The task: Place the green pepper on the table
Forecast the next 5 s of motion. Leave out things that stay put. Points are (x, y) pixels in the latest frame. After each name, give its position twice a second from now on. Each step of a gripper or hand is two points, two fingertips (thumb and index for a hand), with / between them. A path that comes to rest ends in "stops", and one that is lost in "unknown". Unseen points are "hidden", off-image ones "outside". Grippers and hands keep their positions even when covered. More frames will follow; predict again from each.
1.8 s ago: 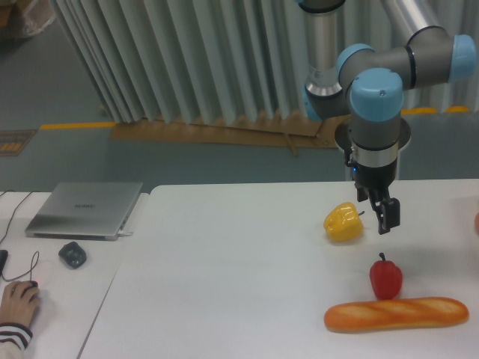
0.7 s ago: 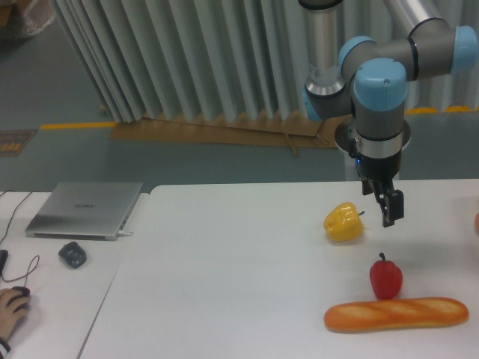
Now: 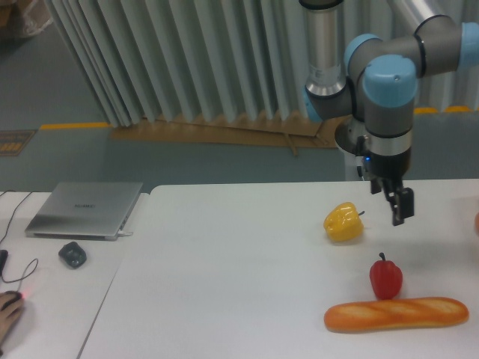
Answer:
black wired computer mouse: (11, 301) (6, 313) (6, 313) (6, 313) (6, 312) (4, 306) (2, 301) hidden hidden hidden hidden
human hand: (22, 310)/(22, 301) (14, 321)/(16, 313) (14, 321)/(16, 313) (14, 321)/(16, 313) (14, 320)/(16, 312) (13, 315)/(15, 306) (8, 310)/(9, 300) (3, 311)/(3, 303) outside outside outside
gripper: (395, 225)/(374, 195) (459, 221)/(437, 192) outside outside outside outside outside outside outside outside outside

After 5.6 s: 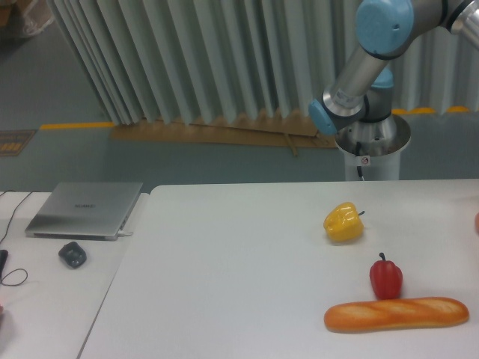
green pepper: hidden hidden hidden hidden hidden hidden (466, 247) (451, 256) (452, 268) (452, 274) (452, 277)
gripper: outside outside outside outside outside outside outside/(465, 238) (455, 268)/(443, 246) (461, 283)/(449, 263) (460, 288)/(450, 268) (461, 291)/(450, 272)

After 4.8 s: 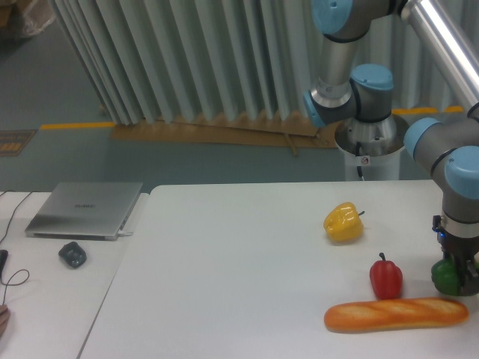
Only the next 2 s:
gripper: (461, 291)/(450, 271) (462, 292)/(450, 268) (466, 296)/(448, 261) (468, 291)/(449, 256) (447, 274)/(430, 241)

